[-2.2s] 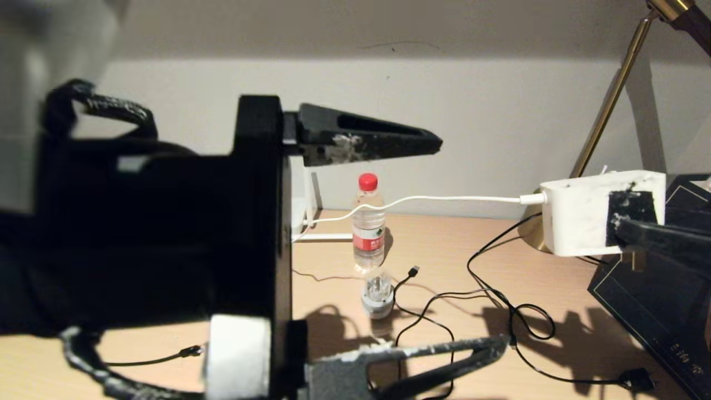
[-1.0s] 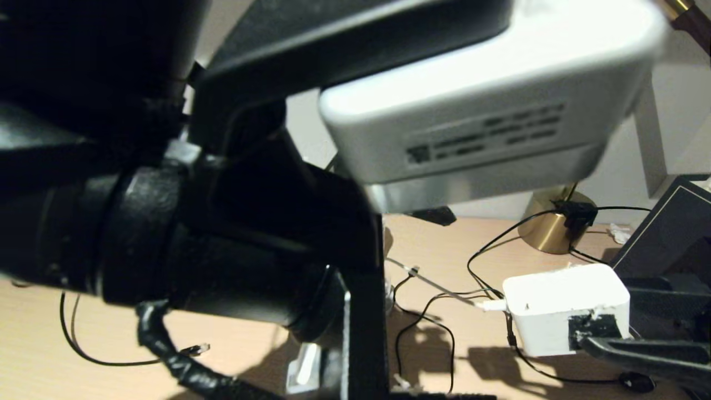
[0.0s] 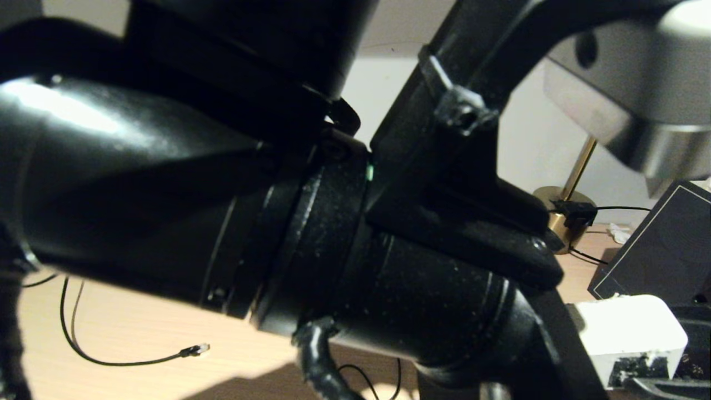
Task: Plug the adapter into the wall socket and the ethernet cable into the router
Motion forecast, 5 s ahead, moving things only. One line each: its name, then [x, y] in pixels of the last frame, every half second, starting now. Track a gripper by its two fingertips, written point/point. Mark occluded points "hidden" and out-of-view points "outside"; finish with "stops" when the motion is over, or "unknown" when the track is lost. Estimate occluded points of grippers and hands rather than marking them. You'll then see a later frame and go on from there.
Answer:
white power adapter: [622, 340] [643, 345] [649, 348] [656, 344] [662, 336] [667, 328] [624, 308] [538, 277] [364, 223] [253, 241] [227, 267]
robot's left gripper: [564, 235]/outside [577, 259]/outside [584, 270]/outside [620, 329]/[655, 385] [612, 334]/[645, 388] [634, 307]/[676, 359] [628, 312]/[668, 364] [538, 281]/[572, 320] [344, 202]/[360, 210] [223, 239]/[239, 241] [231, 284]/[246, 285]
robot's right gripper: [629, 369]/[612, 317] [645, 383]/[625, 326] [652, 382]/[631, 324] [650, 382]/[629, 324] [652, 379]/[631, 321] [651, 376]/[630, 318] outside/[606, 288] outside/[591, 287] [616, 374]/[654, 319] outside outside

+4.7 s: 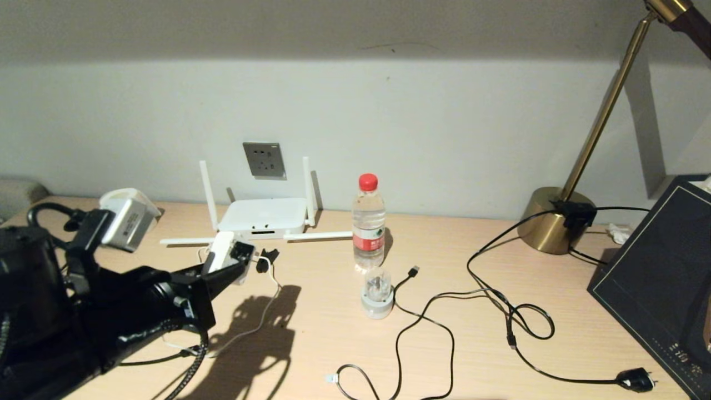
white power adapter: [229, 258] [226, 272] [223, 286] [223, 298] [227, 305] [227, 310] stops
robot's left gripper: [219, 259]/[235, 261] [234, 290]/[249, 292] [214, 293]/[229, 293] [214, 296]/[229, 296] [217, 309]/[231, 309] [216, 315]/[230, 316] [208, 311]/[242, 312] [207, 293]/[252, 298] [202, 272]/[252, 280] [195, 285]/[247, 295] [194, 294]/[246, 308]

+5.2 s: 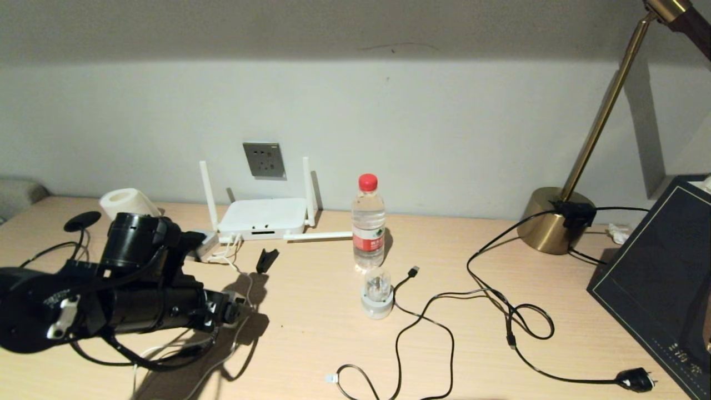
white power adapter: [228, 311] [228, 310] [228, 310] [228, 302] [230, 266] [232, 231] [235, 197] [241, 181] [245, 173] [248, 168] [250, 164]
robot's left gripper: [192, 296]/[244, 309] [192, 296]/[244, 310] [196, 298]/[246, 311] [218, 306]/[231, 309] [218, 299]/[230, 302] [217, 233]/[228, 235] [231, 197]/[242, 198] [239, 184]/[250, 184] [243, 176]/[253, 176] [246, 170]/[255, 171] [249, 165]/[258, 166]

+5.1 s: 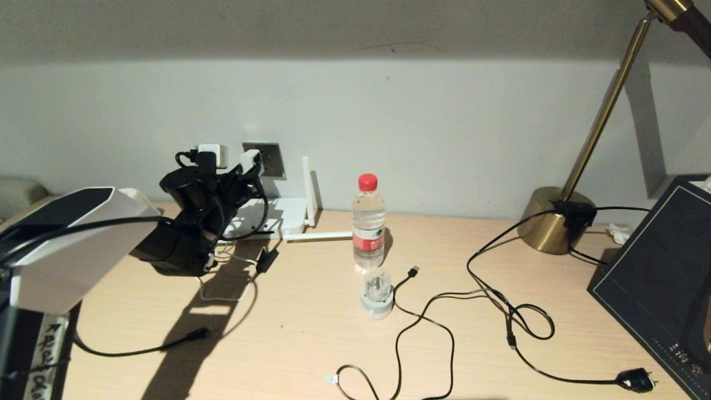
robot's left gripper: [249, 165]/[259, 165] [251, 163]/[260, 163] [251, 161]/[261, 161] [252, 162]/[261, 162] [253, 162]/[262, 162] [243, 155]/[267, 156] [238, 162]/[273, 163] [217, 149]/[261, 151] [174, 124]/[231, 136] [136, 217]/[179, 271] [150, 280]/[154, 357]

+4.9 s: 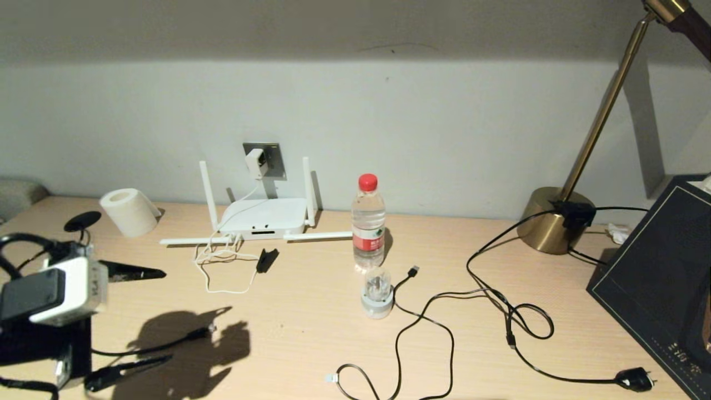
robot's left gripper: [158, 276]/[168, 353] [138, 308]/[138, 389] [148, 300]/[148, 379] [158, 297]/[155, 373] [169, 311]/[160, 381] [174, 324]/[161, 390] [180, 319]/[166, 380] [185, 315]/[173, 372] [191, 312]/[179, 365] [192, 321]/[184, 356] [191, 353]/[190, 355]

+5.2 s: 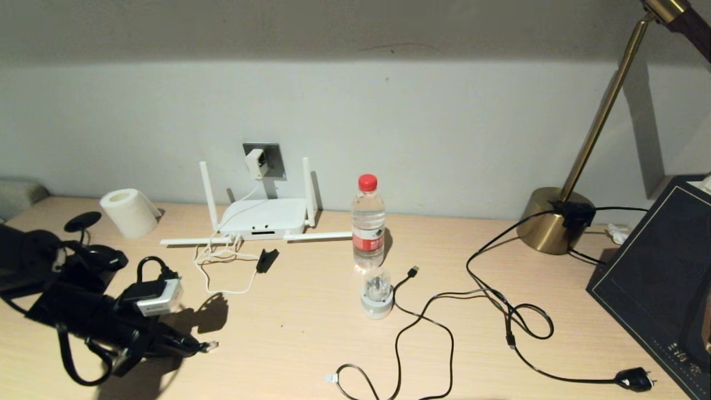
black ethernet cable: [93, 326] [104, 281] [120, 257] [134, 249] [148, 246] [161, 243] [184, 242] [192, 239] [194, 236] stops
robot's left gripper: [190, 358]/[189, 360] [198, 282]/[198, 284] [218, 218]/[219, 220] [244, 216]/[245, 218] [297, 193]/[297, 195] [304, 213]/[304, 215] [341, 223]/[341, 225] [367, 222]/[367, 225] [363, 205]/[364, 208] [369, 186]/[369, 188] [373, 186]/[373, 188]
robot's right gripper: outside outside outside outside outside outside [676, 312]/[674, 312] [518, 253]/[512, 252] [436, 215]/[445, 215] [406, 200]/[427, 196] [393, 202]/[418, 195]

